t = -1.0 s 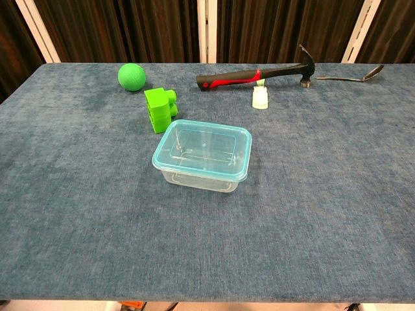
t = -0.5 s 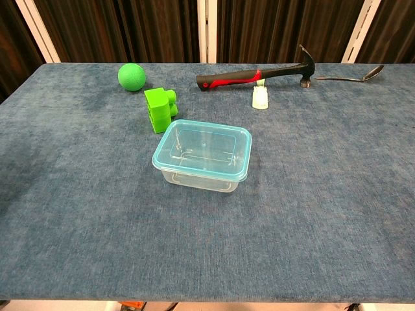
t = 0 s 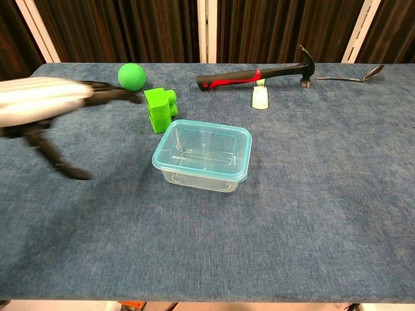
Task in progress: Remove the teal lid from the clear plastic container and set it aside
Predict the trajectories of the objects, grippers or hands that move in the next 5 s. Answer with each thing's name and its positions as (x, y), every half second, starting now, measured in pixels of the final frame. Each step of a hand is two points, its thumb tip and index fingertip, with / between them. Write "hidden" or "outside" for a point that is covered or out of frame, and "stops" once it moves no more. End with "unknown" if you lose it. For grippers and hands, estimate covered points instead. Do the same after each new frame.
teal plastic lid: (204, 148) (204, 148) (204, 148) (207, 149) (227, 151) (240, 151) (244, 153) (243, 151) (242, 149) (241, 147) (241, 146)
clear plastic container: (203, 159) (203, 159) (203, 159) (207, 159) (226, 161) (239, 162) stops
left robot hand: (88, 177)/(141, 100) (161, 176)/(213, 108) (175, 175)/(221, 115) (182, 181)/(224, 122) (209, 184)/(246, 125) (224, 185)/(259, 127) (228, 185)/(263, 128) (226, 185)/(261, 127) stops
right robot hand: outside outside outside (385, 153)/(352, 50) (307, 169)/(273, 72) (282, 188)/(248, 92) (279, 192)/(244, 99) (279, 187)/(246, 92) (279, 179)/(248, 81) (278, 177)/(250, 102) (278, 175)/(253, 115)

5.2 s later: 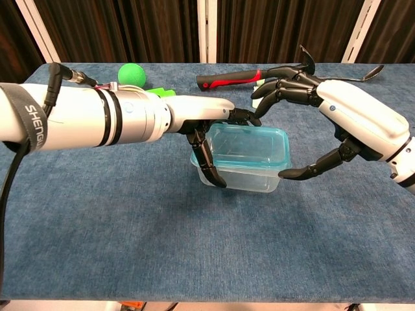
teal plastic lid: (242, 145) (242, 143) (244, 141) (246, 137) (248, 130) (266, 102) (300, 80) (332, 96) (347, 128) (349, 148) (349, 148)
clear plastic container: (241, 160) (241, 159) (243, 159) (245, 159) (246, 159) (252, 163) (254, 167) stops
black and red hammer: (261, 75) (261, 75) (261, 75) (261, 75) (261, 75) (261, 75) (261, 75) (261, 75) (261, 75) (260, 80) (258, 84)
left robot hand: (225, 187)/(260, 125) (225, 187)/(259, 123) (225, 189)/(261, 123) (227, 186)/(262, 119) (221, 177)/(256, 108) (198, 159)/(233, 88) (152, 130)/(181, 57) (75, 101)/(89, 20) (18, 92)/(18, 6) outside outside
right robot hand: (279, 174)/(255, 117) (280, 172)/(260, 119) (282, 153)/(268, 121) (282, 135)/(273, 130) (286, 126)/(277, 121) (305, 88)/(297, 82) (338, 58)/(330, 53) (360, 84)/(356, 50) (363, 114)/(364, 37) outside outside

